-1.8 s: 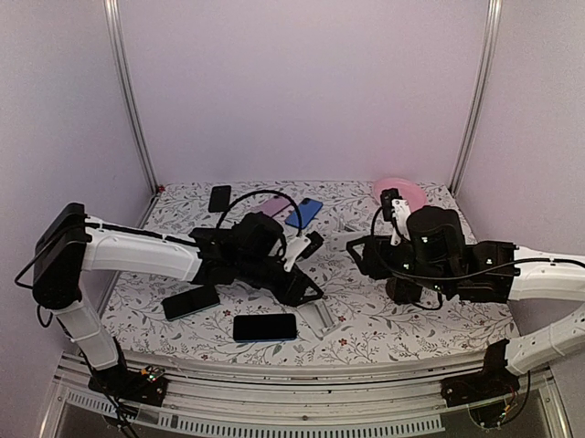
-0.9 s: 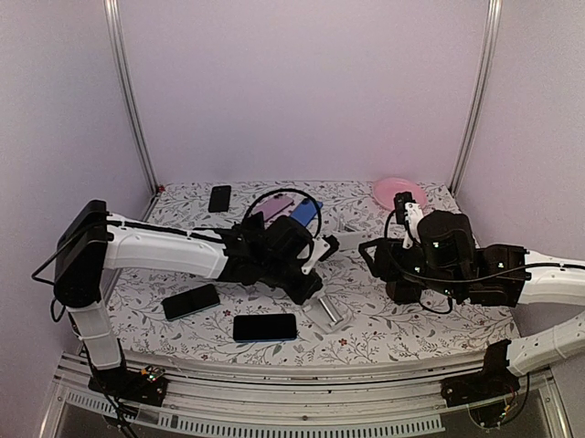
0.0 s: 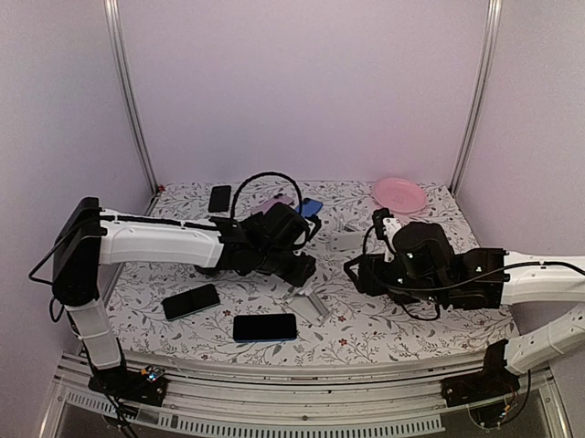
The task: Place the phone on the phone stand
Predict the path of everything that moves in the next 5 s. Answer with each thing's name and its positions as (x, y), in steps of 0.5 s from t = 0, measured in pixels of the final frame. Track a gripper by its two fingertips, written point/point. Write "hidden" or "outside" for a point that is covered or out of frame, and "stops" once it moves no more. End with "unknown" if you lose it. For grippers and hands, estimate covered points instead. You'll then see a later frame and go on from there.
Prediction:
silver phone stand: (308, 304) (308, 304) (307, 303) (312, 290) (315, 284) (315, 284) (316, 285) (324, 293) (334, 300) (340, 300) (339, 300)
robot's left gripper: (296, 261)/(313, 270) (262, 262)/(275, 267) (267, 265)/(279, 269) (272, 261)/(286, 266) (274, 258)/(288, 263) (280, 256)/(294, 259) (283, 275)/(292, 278) (302, 294)/(311, 298) (323, 298)/(331, 301) (319, 296)/(328, 297) (311, 292)/(319, 295)
robot's right gripper: (345, 267)/(364, 265) (315, 315)/(325, 313) (302, 336)/(309, 334) (322, 304)/(329, 304) (327, 280)/(334, 280) (328, 270)/(335, 270) (338, 255)/(346, 256) (343, 258)/(352, 258) (348, 259)/(357, 259) (340, 271)/(362, 272) (344, 298)/(362, 298)

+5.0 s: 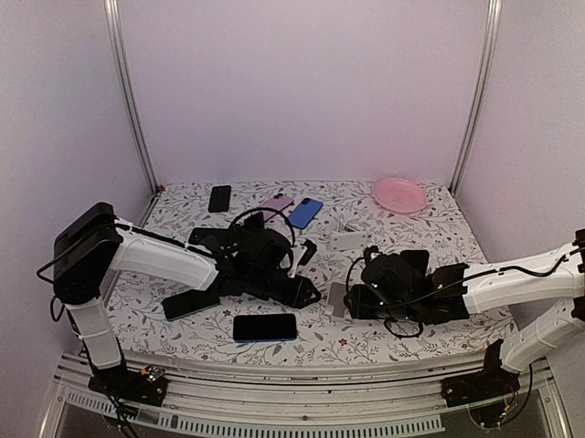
silver phone stand: (339, 300) (340, 301) (342, 298) (344, 293) (345, 292) stops
black phone with blue edge: (265, 328) (265, 328) (265, 328) (265, 328) (265, 328) (265, 328) (265, 328) (265, 328) (266, 326) (270, 322) (277, 318)
robot's left gripper: (312, 295)/(320, 298) (320, 300)/(326, 303) (328, 301)/(334, 303) (334, 298)/(339, 300) (335, 297)/(340, 299) (310, 291)/(317, 295) (264, 300)/(282, 310) (243, 321)/(269, 332) (242, 353)/(271, 364) (243, 323)/(273, 327) (257, 293)/(288, 299)
robot's right gripper: (345, 300)/(361, 300) (350, 295)/(360, 296) (352, 289)/(361, 290) (354, 283)/(363, 283) (355, 280)/(363, 280) (350, 273)/(362, 273) (344, 253)/(377, 252) (356, 240)/(388, 241) (356, 242)/(388, 243) (356, 246)/(388, 247) (361, 248)/(393, 248)

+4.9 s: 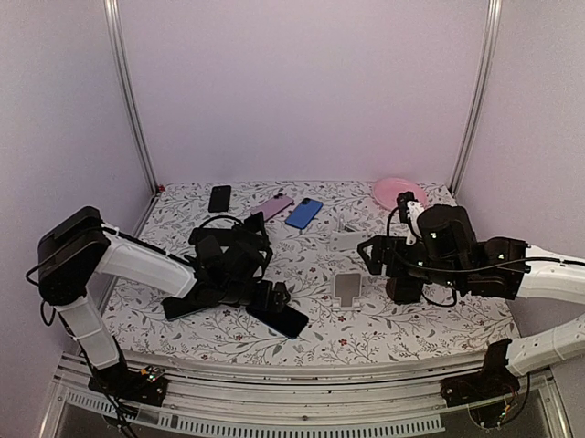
black phone with blue edge: (277, 318) (277, 318) (276, 317) (262, 318) (255, 312) (254, 310) (254, 311) (257, 312) (253, 315) (247, 316) (253, 298)
robot's left gripper: (258, 293)/(289, 298) (274, 283)/(304, 293) (306, 310)/(325, 317) (287, 325)/(303, 332) (255, 315)/(277, 325) (231, 300)/(263, 313) (238, 304)/(268, 320) (250, 302)/(277, 316) (244, 305)/(269, 318) (240, 305)/(263, 317) (243, 282)/(267, 295)
robot's right gripper: (359, 248)/(392, 248) (364, 246)/(397, 247) (371, 245)/(402, 247) (371, 250)/(403, 252) (368, 251)/(402, 253) (378, 246)/(411, 251) (379, 244)/(410, 250) (366, 236)/(398, 246) (354, 248)/(388, 256) (325, 267)/(359, 273) (298, 269)/(329, 273)

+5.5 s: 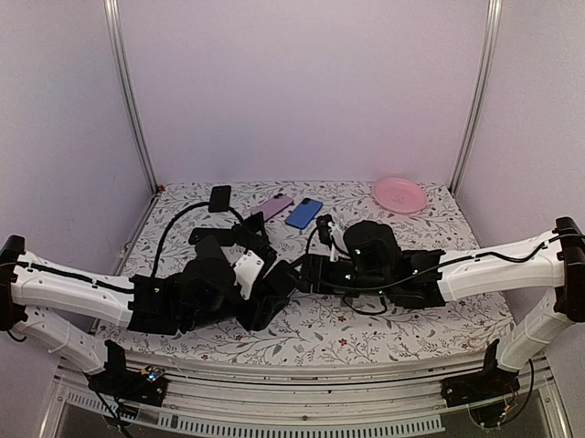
black phone with blue edge: (271, 294) (277, 292) (296, 294) (297, 303) (296, 311) (295, 316) (297, 301) (297, 285) (307, 278) (310, 278) (312, 279)
robot's left gripper: (264, 280)/(286, 300) (270, 278)/(293, 299) (266, 268)/(295, 297) (265, 290)/(273, 311) (277, 324)/(274, 335) (281, 336)/(281, 338) (286, 321)/(286, 323) (286, 306)/(287, 307) (298, 295)/(299, 297) (302, 297)/(303, 299) (303, 299)/(304, 301)
robot's right gripper: (283, 271)/(302, 274) (288, 278)/(295, 279) (306, 278)/(309, 279) (312, 290)/(314, 288) (303, 290)/(305, 288) (303, 297)/(305, 294) (297, 271)/(322, 262) (311, 248)/(349, 248) (306, 235)/(345, 238) (304, 247)/(344, 252) (303, 251)/(339, 256)

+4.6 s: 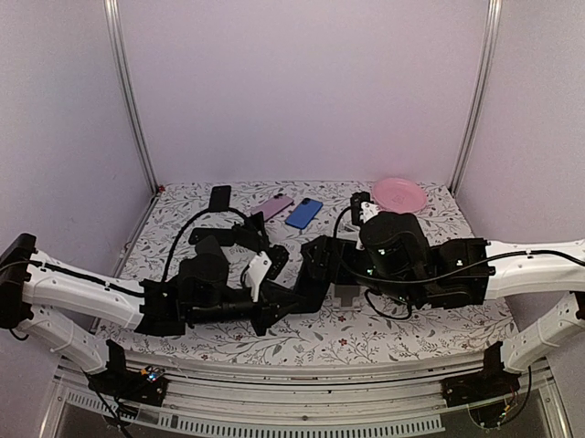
black phone with blue edge: (311, 278) (312, 279) (313, 280) (317, 281) (326, 281) (343, 274) (348, 276) stops
robot's left gripper: (302, 298)/(304, 299) (303, 299)/(304, 301) (305, 300)/(306, 302) (306, 301)/(309, 305) (292, 280)/(313, 303) (267, 271)/(292, 292) (265, 274)/(291, 295) stops
robot's right gripper: (303, 248)/(344, 253) (303, 251)/(338, 256) (302, 253)/(334, 256) (305, 256)/(335, 257) (316, 254)/(346, 255) (332, 250)/(364, 250) (334, 256)/(365, 254) stops

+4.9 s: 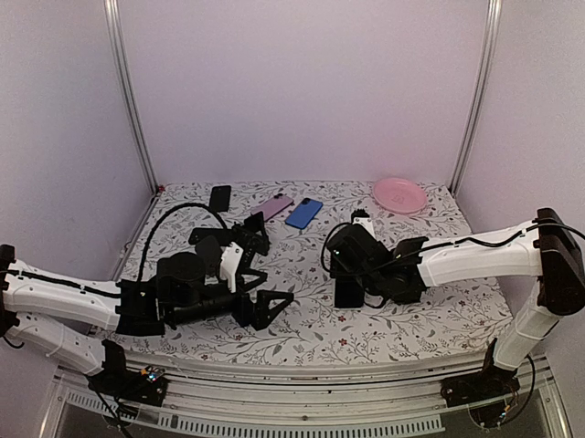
robot's left gripper: (267, 276)/(292, 296) (267, 279)/(292, 300) (267, 280)/(292, 300) (266, 281)/(292, 302) (266, 283)/(291, 303) (265, 283)/(290, 303) (262, 278)/(287, 297) (229, 256)/(257, 261) (204, 248)/(230, 243) (185, 246)/(215, 234) (192, 252)/(221, 237)
robot's right gripper: (337, 255)/(366, 255) (336, 255)/(365, 256) (335, 255)/(365, 256) (335, 256)/(364, 257) (327, 259)/(366, 261) (328, 255)/(368, 257) (335, 238)/(375, 244) (345, 225)/(385, 229) (342, 216)/(382, 216) (338, 220)/(378, 218) (338, 227)/(377, 224)

